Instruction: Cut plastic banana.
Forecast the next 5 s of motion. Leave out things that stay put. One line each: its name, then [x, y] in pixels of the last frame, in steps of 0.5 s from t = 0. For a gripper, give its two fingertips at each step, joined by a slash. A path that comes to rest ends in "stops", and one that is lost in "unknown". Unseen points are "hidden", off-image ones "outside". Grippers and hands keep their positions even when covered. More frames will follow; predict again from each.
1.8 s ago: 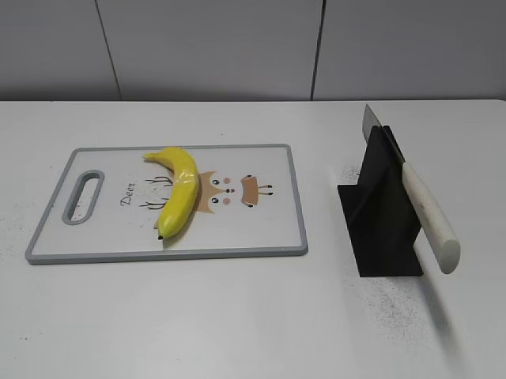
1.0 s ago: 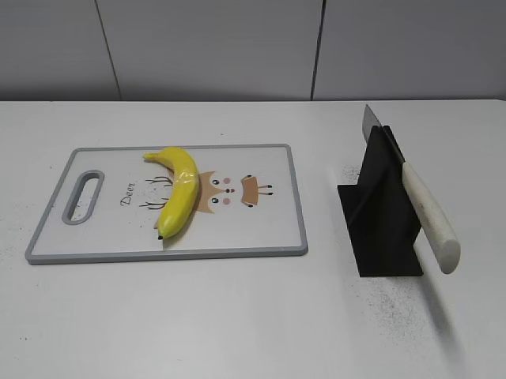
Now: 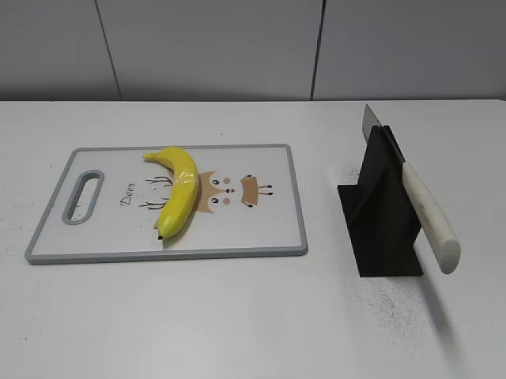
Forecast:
white-handled kitchen knife: [411, 189] [411, 189] [411, 189] [411, 189] [411, 189] [411, 189] [415, 187] [427, 139] [437, 91] [408, 50] [320, 49]
robot's right gripper: outside outside outside outside [439, 214]/[493, 207] [406, 241]/[454, 235] [424, 243]/[440, 242] [441, 205]/[459, 204] [462, 137]/[480, 136] [449, 94]/[464, 88] [366, 81]/[374, 74]

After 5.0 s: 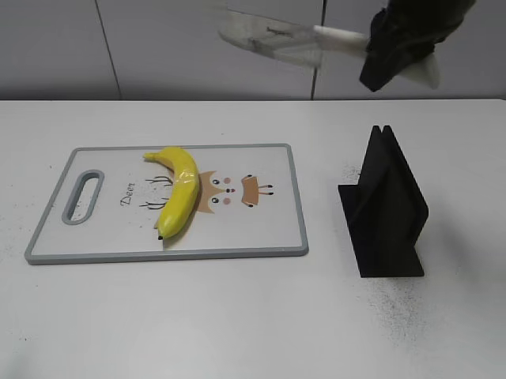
white-handled kitchen knife: [324, 47] [275, 74] [225, 102] [198, 126] [200, 125] [204, 147] [207, 164] [207, 130] [206, 110] [204, 120] [207, 123]
robot's left gripper: outside outside [2, 36]/[33, 72] [108, 94]/[110, 131] [125, 129]/[125, 131] [133, 144]/[133, 144] [145, 175]/[145, 175] [133, 127]/[133, 128] [130, 112]/[130, 116] [131, 78]/[142, 120] [103, 11]/[127, 55]
robot's right gripper: [371, 80]/[380, 73] [320, 89]/[322, 80] [294, 104]/[294, 94] [279, 134]/[277, 125] [276, 135]/[274, 126] [273, 145]/[271, 137] [277, 190]/[275, 183] [278, 144]/[276, 136] [278, 128]/[276, 120] [280, 131]/[278, 123] [280, 134]/[278, 126]

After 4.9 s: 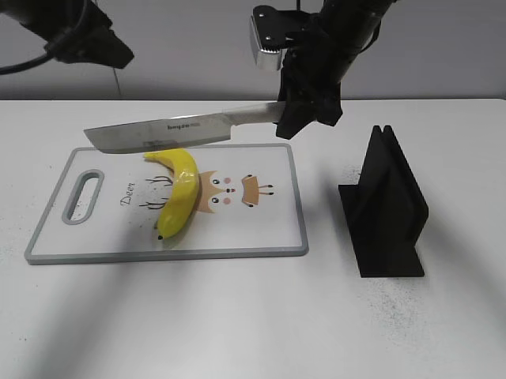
white-handled kitchen knife: [202, 128] [235, 97] [268, 65] [313, 67] [363, 90] [397, 114] [425, 149] [422, 182] [416, 192] [414, 196] [414, 196]
robot's left gripper: [110, 22]/[132, 66] outside/[61, 27] outside outside outside outside stops
robot's right gripper: [280, 134]/[278, 126] [284, 135]/[286, 128] [292, 99]/[299, 95] [335, 108]/[346, 106] [381, 133]/[395, 131] [401, 154]/[417, 154] [429, 186]/[445, 187] [430, 218]/[447, 219] [424, 225]/[443, 226] [428, 188]/[488, 184] outside

